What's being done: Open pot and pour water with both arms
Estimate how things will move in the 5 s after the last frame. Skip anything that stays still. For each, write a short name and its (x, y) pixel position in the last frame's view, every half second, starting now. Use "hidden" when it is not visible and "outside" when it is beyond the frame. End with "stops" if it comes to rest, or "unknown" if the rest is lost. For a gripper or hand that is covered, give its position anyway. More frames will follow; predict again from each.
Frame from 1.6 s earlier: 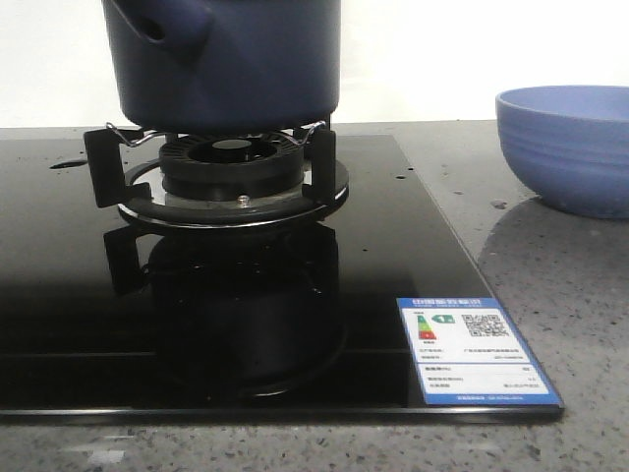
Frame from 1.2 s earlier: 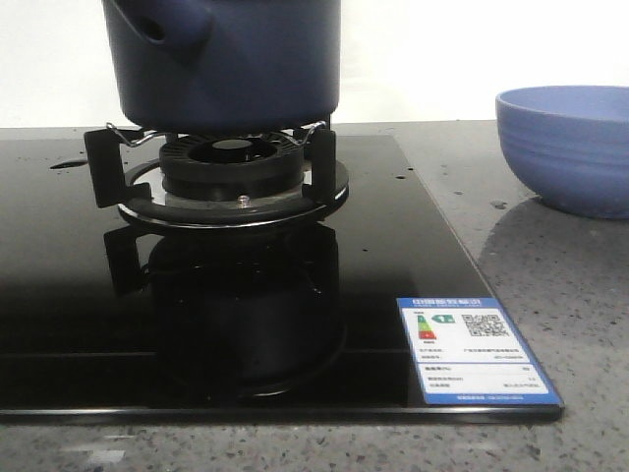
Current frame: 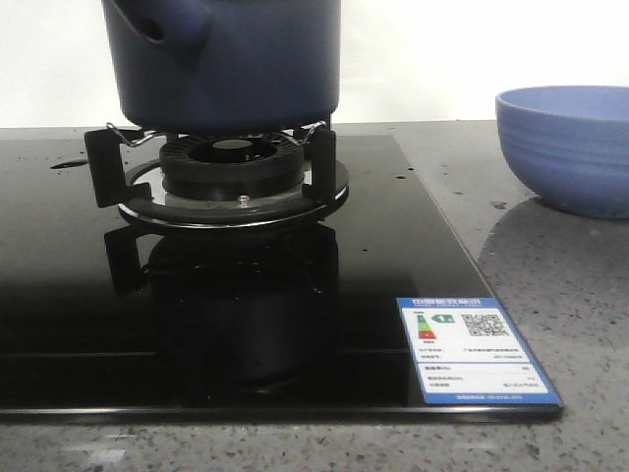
light blue bowl: (569, 147) (569, 147) (569, 147) (556, 75) hidden hidden hidden hidden hidden hidden hidden

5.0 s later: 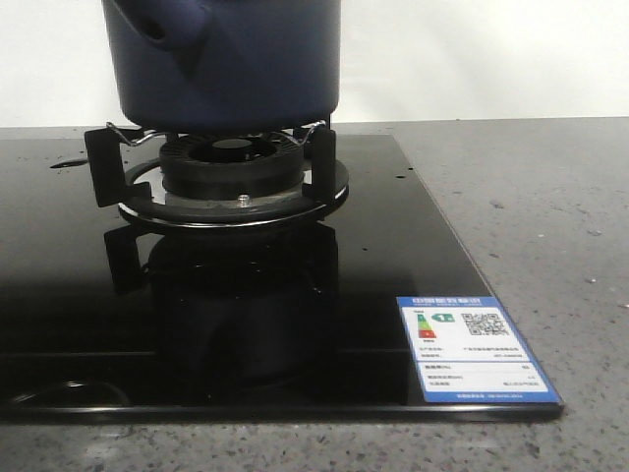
light blue bowl: hidden hidden hidden hidden (580, 94) (580, 105) (581, 123) (582, 141) (582, 148) stops

